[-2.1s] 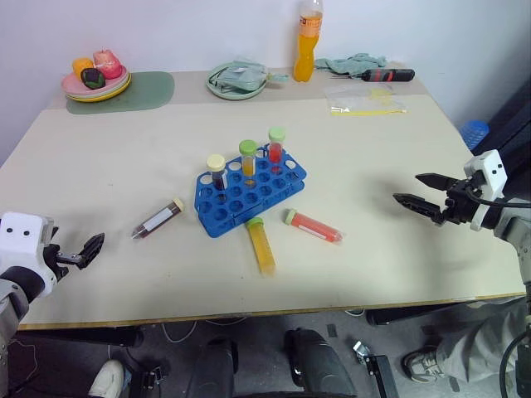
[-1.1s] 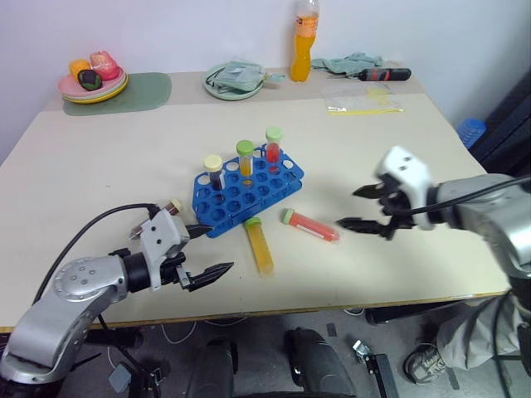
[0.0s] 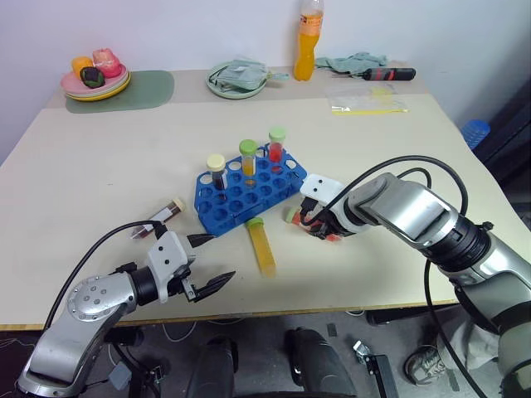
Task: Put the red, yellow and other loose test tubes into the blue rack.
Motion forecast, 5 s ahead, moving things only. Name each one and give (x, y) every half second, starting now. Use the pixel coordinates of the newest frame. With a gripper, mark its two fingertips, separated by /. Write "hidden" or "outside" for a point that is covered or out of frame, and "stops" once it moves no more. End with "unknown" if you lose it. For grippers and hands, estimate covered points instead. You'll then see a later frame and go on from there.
red test tube with light green cap: (314, 226) (307, 193) (292, 152) (289, 149) (286, 150) (286, 160) (288, 170) (286, 170) (285, 169) (285, 169) hidden
yellow test tube with green cap: (261, 246) (261, 247) (258, 247) (256, 247) (255, 247) (256, 247) (259, 246) (258, 246) (259, 246) (272, 236) (269, 181)
left gripper: (236, 271)/(216, 235) (232, 260)/(210, 227) (229, 247)/(204, 215) (228, 243)/(203, 213) (228, 242)/(203, 211) (228, 243)/(202, 212) (220, 246)/(195, 215) (205, 248)/(182, 218) (202, 249)/(178, 219) (202, 247)/(177, 218) (205, 243)/(179, 214)
right gripper: (309, 231)/(316, 218) (299, 196)/(311, 189) (282, 152)/(300, 152) (278, 148)/(297, 148) (274, 149)/(294, 149) (283, 171)/(305, 160) (283, 212)/(306, 188) (254, 240)/(277, 217) (242, 238)/(264, 225) (261, 226)/(275, 218) (258, 172)/(275, 164)

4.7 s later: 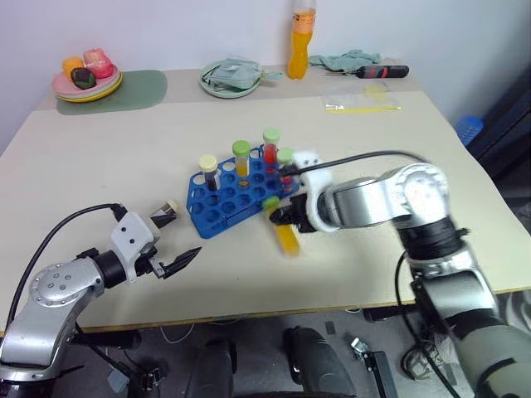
red test tube with light green cap: (285, 169) hidden hidden (285, 169) (287, 169) (289, 168) (292, 168) (297, 169) stops
yellow test tube with green cap: (282, 226) (261, 151) (258, 161) (256, 170) (258, 183) (259, 183) (262, 183) (267, 183) stops
dark brown test tube with cream cap: (154, 220) (152, 221) (153, 220) (153, 220) (154, 220) (154, 220) (153, 211) (177, 189) (221, 179) (238, 182) (244, 186)
left gripper: (202, 246)/(177, 217) (207, 241)/(181, 212) (209, 242)/(182, 213) (210, 244)/(184, 215) (184, 226)/(153, 203) (171, 222)/(147, 203) (164, 215)/(148, 201) (186, 195)/(172, 181) (231, 180)/(215, 171) (249, 183)/(230, 176) (253, 188)/(234, 181)
right gripper: (270, 218)/(285, 209) (251, 141)/(268, 133) (249, 153)/(265, 145) (247, 164)/(263, 156) (236, 166)/(264, 137) (242, 208)/(260, 165) (251, 241)/(261, 192) (269, 238)/(283, 197) (290, 231)/(308, 199) stops

